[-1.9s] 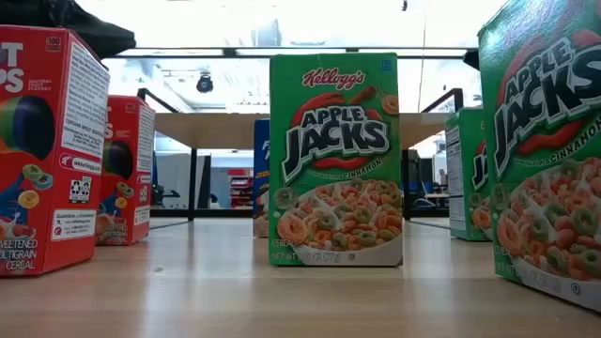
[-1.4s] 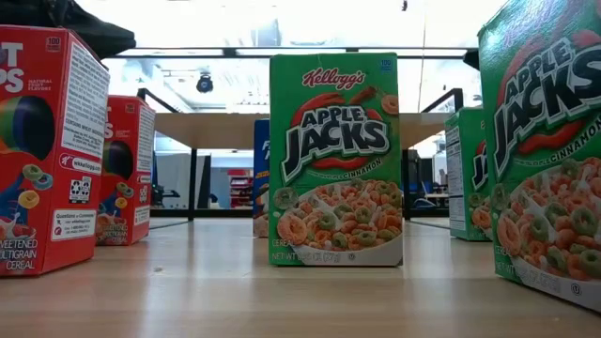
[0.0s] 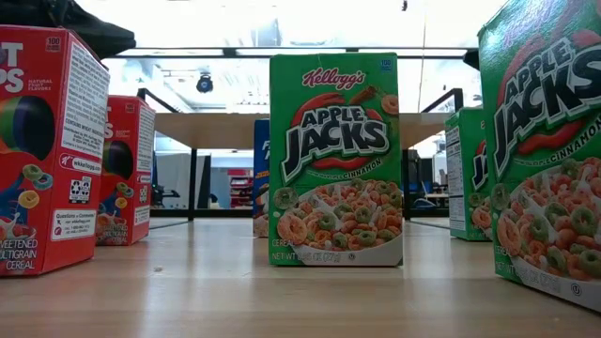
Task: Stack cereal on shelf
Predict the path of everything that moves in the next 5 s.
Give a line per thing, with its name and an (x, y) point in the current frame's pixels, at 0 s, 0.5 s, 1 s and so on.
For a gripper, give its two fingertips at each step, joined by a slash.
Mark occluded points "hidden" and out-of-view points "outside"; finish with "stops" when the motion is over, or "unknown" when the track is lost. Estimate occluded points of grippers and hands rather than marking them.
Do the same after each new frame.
robot's left gripper: (135, 42)/(134, 37) (135, 42)/(134, 37) (135, 40)/(134, 37) outside outside outside outside (115, 59)/(108, 51) (130, 71)/(117, 60) (123, 99)/(110, 95) (125, 101)/(110, 94)
robot's right gripper: (458, 74)/(458, 74) (458, 74)/(458, 74) (458, 70)/(458, 71) (457, 27)/(457, 28) (439, 12)/(439, 12) (432, 5)/(432, 5) (432, 4)/(432, 4) (432, 6)/(432, 7) (431, 12)/(431, 13) (431, 16)/(430, 17) (430, 17)/(430, 18)

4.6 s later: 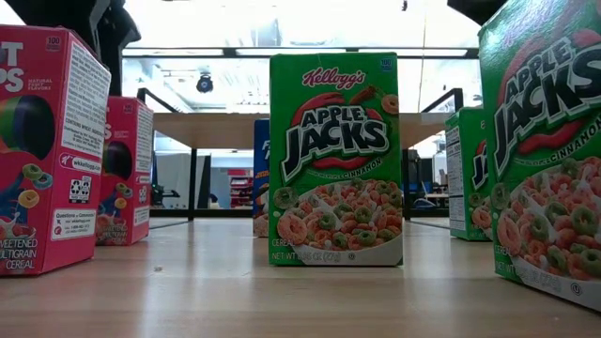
red Froot Loops box: (113, 171) (113, 171) (113, 171) (113, 171) (113, 171) (113, 171) (113, 171) (113, 171) (127, 127) (152, 53) (212, 29)
robot's left gripper: (121, 106)/(107, 102) (126, 95)/(113, 86) (118, 92)/(104, 84) (129, 68)/(117, 54) (135, 67)/(122, 56) (136, 69)/(119, 51) (123, 100)/(91, 86) (114, 129)/(84, 125) (104, 127)/(83, 123) (128, 33)/(113, 13) outside

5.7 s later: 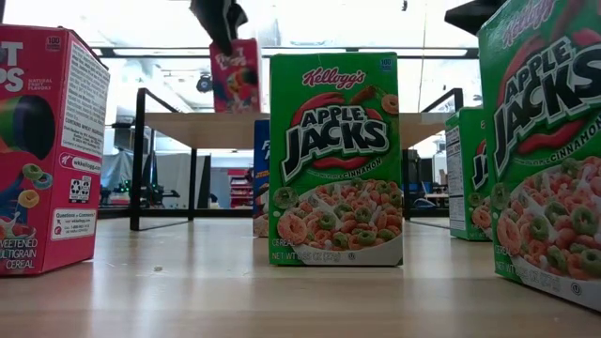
red Froot Loops box: (236, 79) (223, 94) stops
robot's left gripper: (236, 58)/(231, 55) (222, 75)/(217, 70) (222, 76)/(218, 72) (222, 77)/(217, 72) (224, 77)/(217, 71) (230, 45)/(228, 38) outside outside outside (171, 9)/outside (168, 17)/(171, 8)
robot's right gripper: (430, 33)/(430, 33) (431, 47)/(431, 47) (431, 47)/(431, 47) (431, 47)/(431, 47) (431, 47)/(431, 47) (431, 44)/(431, 44) (432, 40)/(432, 40) (434, 53)/(434, 54) (432, 27)/(432, 27) (422, 7)/(422, 8) (474, 57)/(474, 58)

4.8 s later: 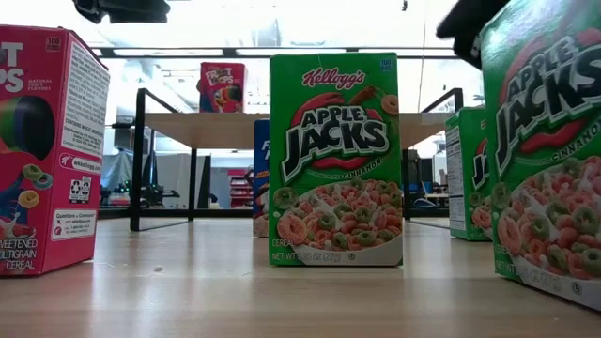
green Apple Jacks box: (484, 175) (484, 175) (484, 175) (478, 175) (476, 175) (476, 175) (476, 175) (476, 175) (473, 161) (468, 138) (463, 114)
robot's right gripper: (438, 26)/(438, 27) (490, 73)/(490, 73) (496, 91)/(495, 93) (516, 104)/(487, 116) (501, 56)/(479, 67) (487, 68)/(475, 78) (512, 79)/(488, 95) (494, 102)/(473, 110) (496, 121)/(477, 123) (496, 119)/(483, 122) (486, 74)/(472, 84)

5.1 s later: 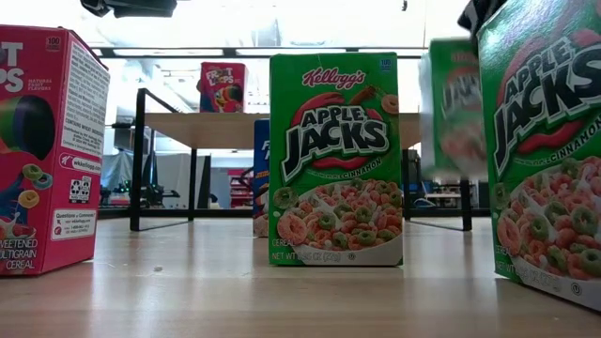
green Apple Jacks box: (462, 110) (411, 22) (384, 47) (356, 73) (335, 83) hidden hidden hidden hidden hidden hidden
robot's right gripper: (483, 57)/(470, 69) outside (373, 8)/(371, 18) (350, 50)/(349, 53) (336, 56)/(336, 60) (312, 71)/(313, 75) (309, 71)/(311, 75) (309, 68)/(311, 74) (317, 5)/(319, 20) outside outside

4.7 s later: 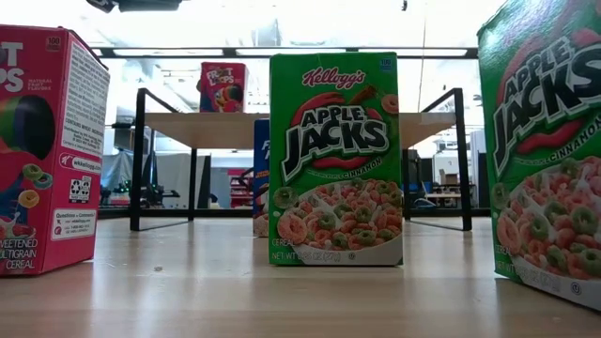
robot's right gripper: outside outside outside/(573, 11) outside outside outside outside outside (383, 8)/(379, 18) (370, 55)/(367, 61) (366, 70)/(363, 76)

